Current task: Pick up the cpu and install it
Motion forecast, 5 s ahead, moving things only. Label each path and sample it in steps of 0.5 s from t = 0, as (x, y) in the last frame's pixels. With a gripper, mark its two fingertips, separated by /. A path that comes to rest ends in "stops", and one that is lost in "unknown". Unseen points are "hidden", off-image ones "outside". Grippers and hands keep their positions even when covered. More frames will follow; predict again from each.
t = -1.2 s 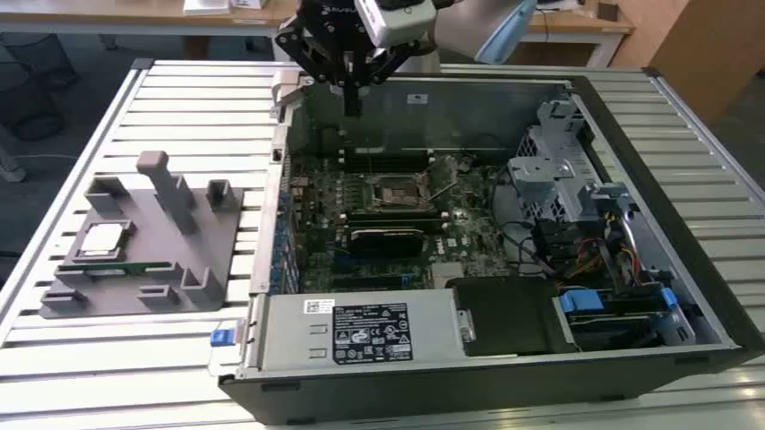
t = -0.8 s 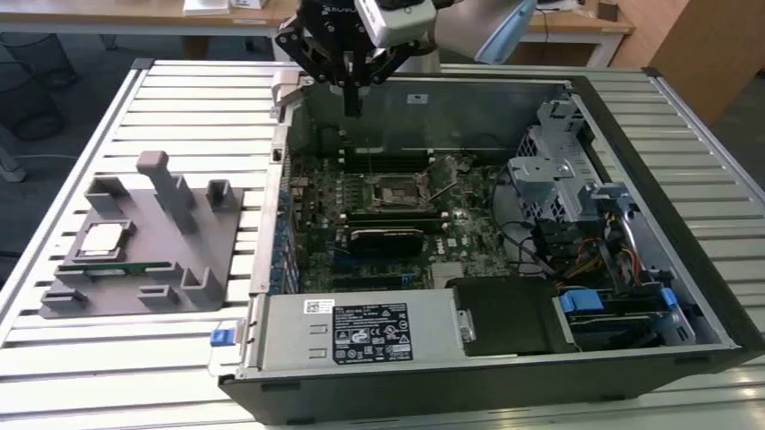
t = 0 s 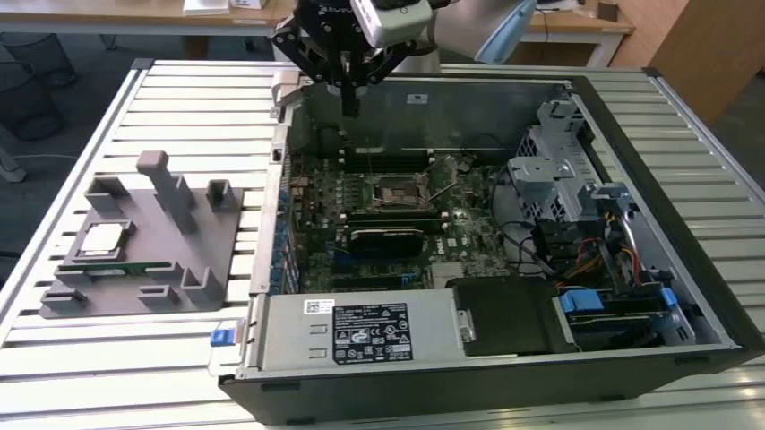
gripper: (351, 125)/(350, 125) (349, 125)/(348, 125) (347, 125)/(347, 125) (346, 126)/(345, 126) (344, 126)/(343, 126) (342, 126)/(341, 126) (340, 126)/(340, 126) (339, 126)/(339, 126) stops

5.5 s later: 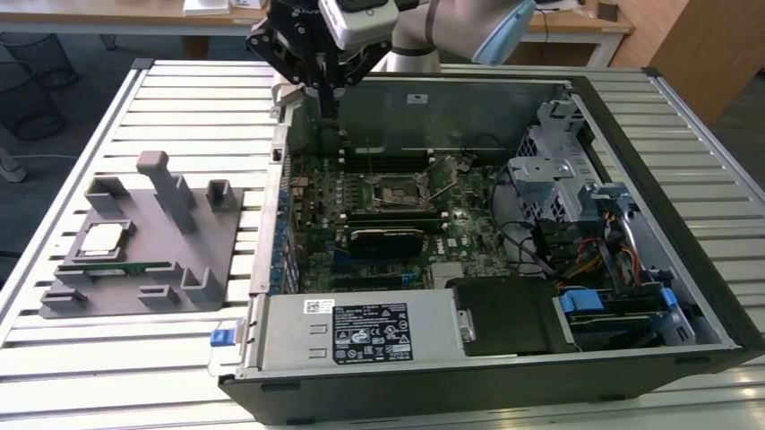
gripper: (331, 127)/(331, 127) (329, 127)/(329, 127) (327, 127)/(327, 127) (325, 128)/(325, 127) (324, 128)/(323, 128) (322, 128)/(322, 128) (321, 128)/(320, 128) (319, 128)/(318, 128) stops

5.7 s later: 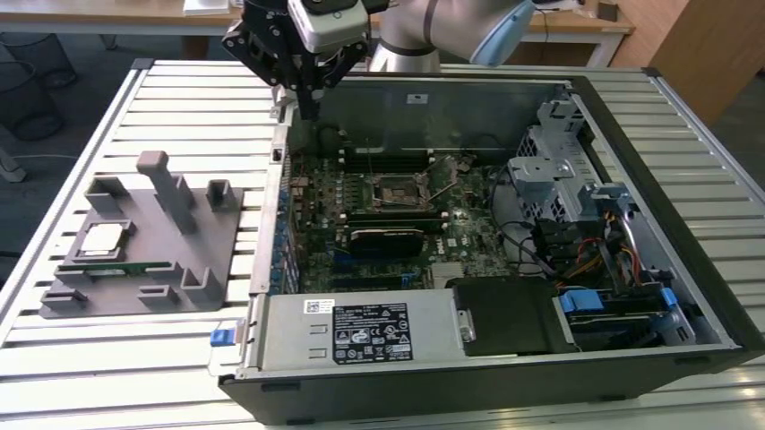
gripper: (312, 129)/(312, 129) (311, 129)/(310, 129) (309, 129)/(308, 129) (307, 129)/(307, 129) (305, 129)/(305, 129) (304, 129)/(303, 129) (300, 130)/(300, 130) (294, 130)/(293, 130) (281, 130)/(281, 130) (271, 130)/(270, 130) (263, 130)/(262, 130)

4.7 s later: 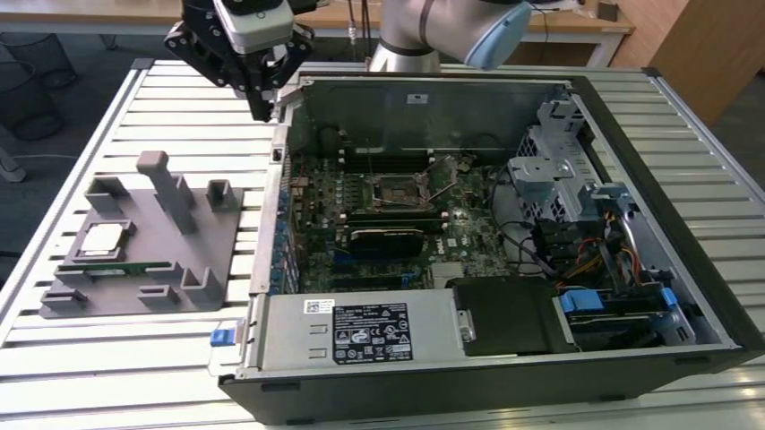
gripper: (268, 130)/(267, 130) (260, 130)/(259, 130) (252, 130)/(252, 130) (245, 131)/(244, 131) (237, 131)/(237, 131) (229, 131)/(229, 131) (220, 132)/(219, 132) (206, 132)/(205, 132) (191, 132)/(191, 132) (180, 133)/(179, 133) (169, 133)/(168, 133)

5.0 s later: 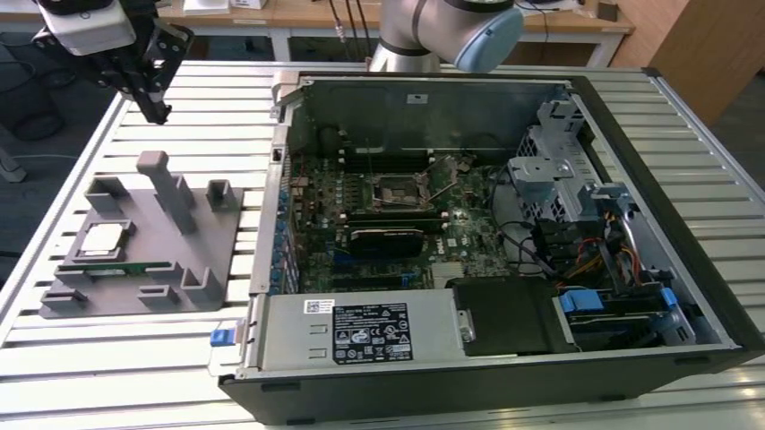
gripper: (169, 133)/(168, 133) (157, 133)/(156, 133) (142, 134)/(142, 134) (127, 134)/(127, 134) (110, 135)/(110, 135) (95, 135)/(94, 135) (78, 136)/(78, 136) (61, 137)/(60, 137) (54, 140)/(54, 140) (48, 143)/(48, 143) (48, 145)/(47, 145)

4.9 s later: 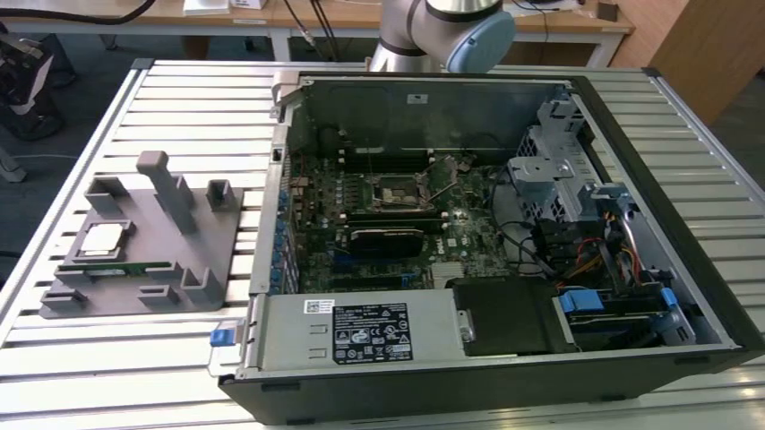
gripper: (48, 145)/(47, 145) (49, 145)/(48, 145) (49, 146)/(48, 146) (49, 147)/(48, 147) (50, 149)/(49, 149) (52, 152)/(50, 152) (63, 155)/(42, 153) (74, 158)/(33, 155) (79, 162)/(33, 159) (82, 165)/(36, 163) (84, 168)/(39, 166)

